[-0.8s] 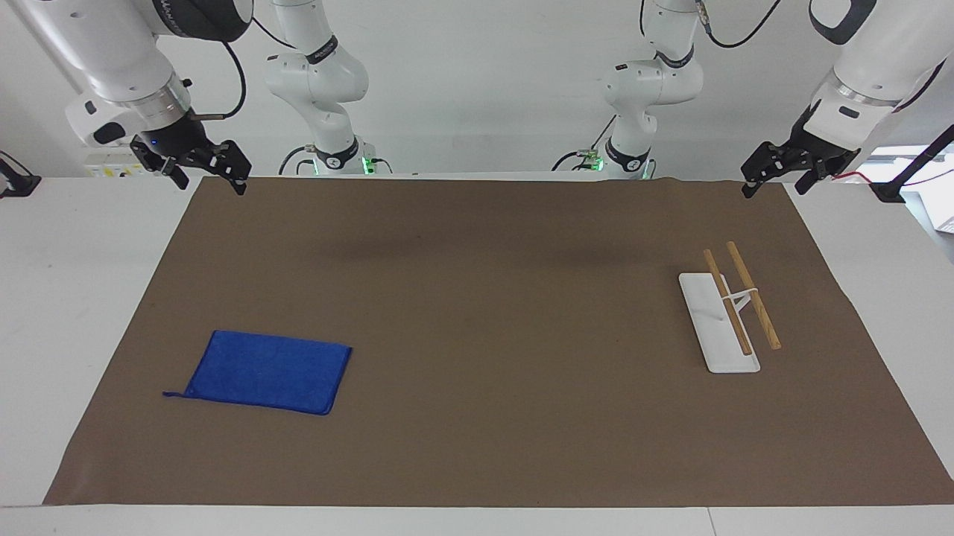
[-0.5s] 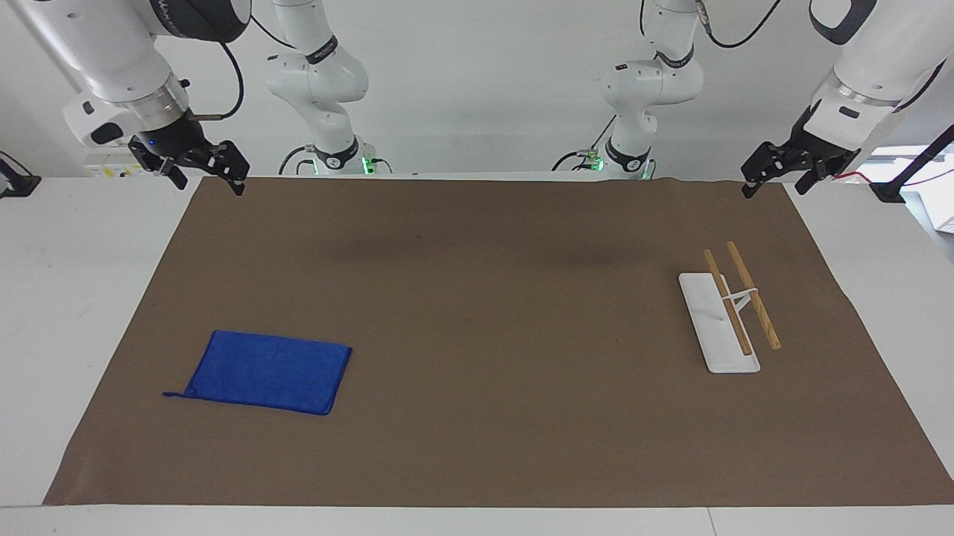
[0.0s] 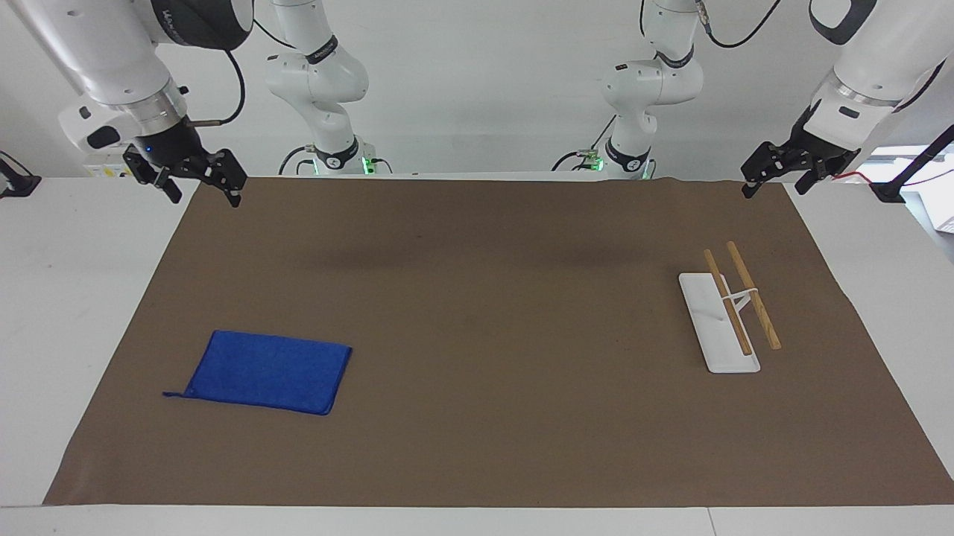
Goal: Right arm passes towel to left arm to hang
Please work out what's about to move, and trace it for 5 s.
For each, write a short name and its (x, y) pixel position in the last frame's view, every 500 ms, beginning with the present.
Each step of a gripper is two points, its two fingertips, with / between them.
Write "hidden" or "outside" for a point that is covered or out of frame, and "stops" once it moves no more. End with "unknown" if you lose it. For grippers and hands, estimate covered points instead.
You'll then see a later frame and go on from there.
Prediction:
blue towel: (268, 372) (268, 372) (268, 372) (268, 372) (268, 372) (270, 371) (272, 369) (332, 359) (444, 315) (542, 281) (556, 273)
robot's left gripper: (751, 193)/(800, 189) (751, 193)/(800, 189) (751, 193)/(800, 189) (751, 193)/(800, 189) (751, 193)/(800, 189) (751, 193)/(800, 189) (751, 193)/(800, 189) (750, 193)/(799, 189) (743, 202)/(784, 188) (648, 255)/(666, 228) (612, 271)/(626, 245)
robot's right gripper: (181, 200)/(236, 204) (211, 303)/(260, 305) (243, 344)/(285, 345) (255, 352)/(293, 352) (262, 349)/(298, 349) (267, 348)/(295, 347) (281, 348)/(283, 348) (320, 330)/(323, 330) (444, 288)/(446, 289) (551, 251)/(552, 251) (561, 245)/(563, 246)

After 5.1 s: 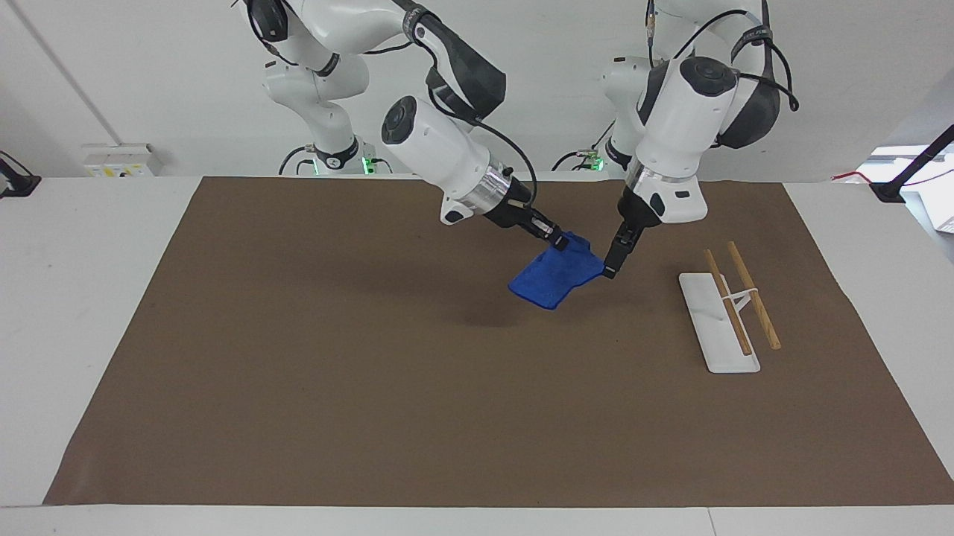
blue towel: (556, 272) (555, 272) (556, 271) (582, 283) (653, 305) (728, 312) (750, 310) (754, 317) (742, 324) stops
robot's left gripper: (610, 275)/(624, 249) (595, 289)/(605, 272) (592, 277)/(593, 276) (609, 265)/(610, 264) (703, 280)/(704, 279) (798, 288)/(799, 288) (838, 284)/(839, 283) (834, 290)/(843, 282) (778, 274)/(806, 247) (767, 206)/(808, 193) (736, 212)/(783, 205)
robot's right gripper: (561, 245)/(563, 246) (561, 245)/(563, 246) (561, 245)/(563, 246) (549, 247)/(563, 253) (426, 295)/(465, 303) (261, 272)/(313, 278) (174, 201)/(231, 213) (173, 198)/(229, 211) (176, 193)/(232, 204) (169, 176)/(226, 186) (171, 168)/(228, 177)

